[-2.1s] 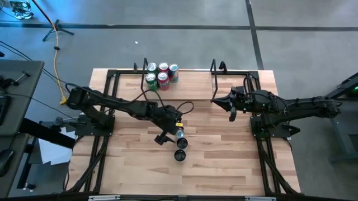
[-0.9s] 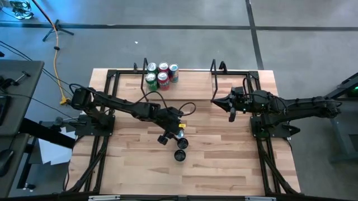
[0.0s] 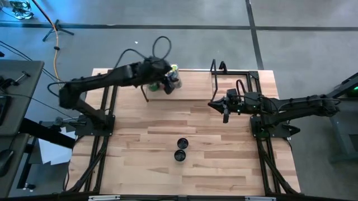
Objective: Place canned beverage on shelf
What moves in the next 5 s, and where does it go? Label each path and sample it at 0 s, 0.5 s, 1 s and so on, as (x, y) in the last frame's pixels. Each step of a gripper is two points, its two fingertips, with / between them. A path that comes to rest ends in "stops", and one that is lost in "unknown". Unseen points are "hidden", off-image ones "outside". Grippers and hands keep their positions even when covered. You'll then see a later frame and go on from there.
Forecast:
robot's left gripper: (171, 71)/(175, 76) (172, 76)/(176, 80) (173, 75)/(178, 79) (172, 76)/(177, 81) (172, 77)/(177, 81) (172, 77)/(177, 82) (172, 77)/(177, 83) (171, 76)/(179, 84) (170, 75)/(179, 84) (168, 70)/(176, 80) (157, 82)/(159, 89)
robot's right gripper: (208, 104)/(208, 104) (208, 102)/(208, 102) (208, 102)/(208, 102) (208, 102)/(208, 102) (208, 102)/(208, 102) (208, 102)/(208, 102) (208, 102)/(208, 102) (208, 102)/(208, 102) (208, 102)/(208, 102) (208, 102)/(208, 102) (193, 115)/(193, 115)

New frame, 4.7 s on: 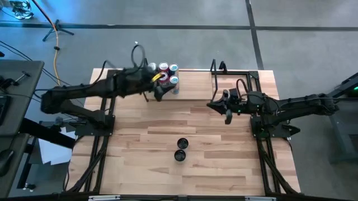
robot's left gripper: (165, 75)/(173, 84) (147, 78)/(147, 87) (141, 85)/(141, 86) (139, 84)/(139, 84) (140, 83)/(140, 83) (140, 83)/(140, 83) (140, 84)/(140, 84) (141, 85)/(141, 85) (141, 87)/(141, 87) stops
robot's right gripper: (207, 104)/(207, 104) (186, 112)/(186, 112) (179, 105)/(179, 105) (176, 94)/(176, 94) (176, 91)/(176, 91) (177, 88)/(177, 88) (175, 86)/(175, 86) (175, 87)/(175, 87) (182, 96)/(182, 96) (200, 102)/(200, 102) (202, 103)/(202, 103)

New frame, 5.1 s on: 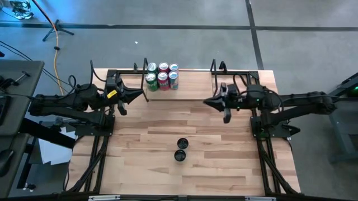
robot's right gripper: (204, 101)/(204, 101) (205, 100)/(205, 100) (205, 100)/(205, 100) (205, 99)/(205, 99) (205, 99)/(205, 99) (205, 97)/(205, 97) (206, 93)/(206, 89) (201, 96)/(200, 89) (195, 103)/(194, 94) (184, 125)/(181, 108) (189, 142)/(178, 129)

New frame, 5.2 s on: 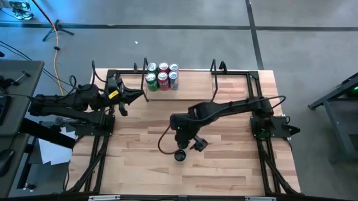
robot's right gripper: (190, 148)/(178, 135) (189, 148)/(178, 135) (189, 148)/(178, 137) (188, 148)/(178, 139) (188, 148)/(178, 138) (187, 149)/(177, 140) (188, 150)/(178, 141) (188, 150)/(177, 142) (186, 149)/(179, 142) (189, 148)/(181, 141) (201, 132)/(195, 124)

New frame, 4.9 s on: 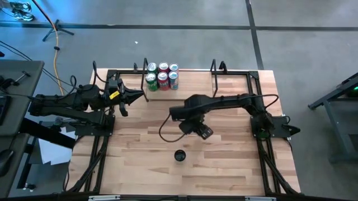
white spray can with black cap: hidden hidden (201, 122) (193, 111) (190, 100) (192, 92) (192, 90) stops
robot's right gripper: (200, 133)/(194, 126) (222, 132)/(218, 124) (205, 125)/(206, 116) (195, 108)/(197, 99) (195, 109)/(197, 99) (198, 87)/(203, 78) (189, 86)/(191, 77) (189, 90)/(191, 82) (189, 90)/(192, 82) (189, 90)/(192, 81) (188, 90)/(192, 78)

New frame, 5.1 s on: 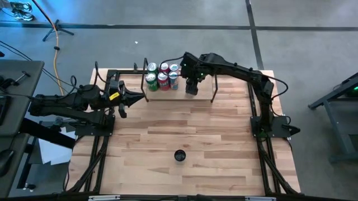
robot's right gripper: (188, 89)/(192, 76) (200, 88)/(203, 76) (207, 95)/(212, 85) (203, 85)/(200, 81) (193, 108)/(198, 101) (194, 122)/(194, 122) (195, 109)/(195, 109) (193, 97)/(193, 97) stops

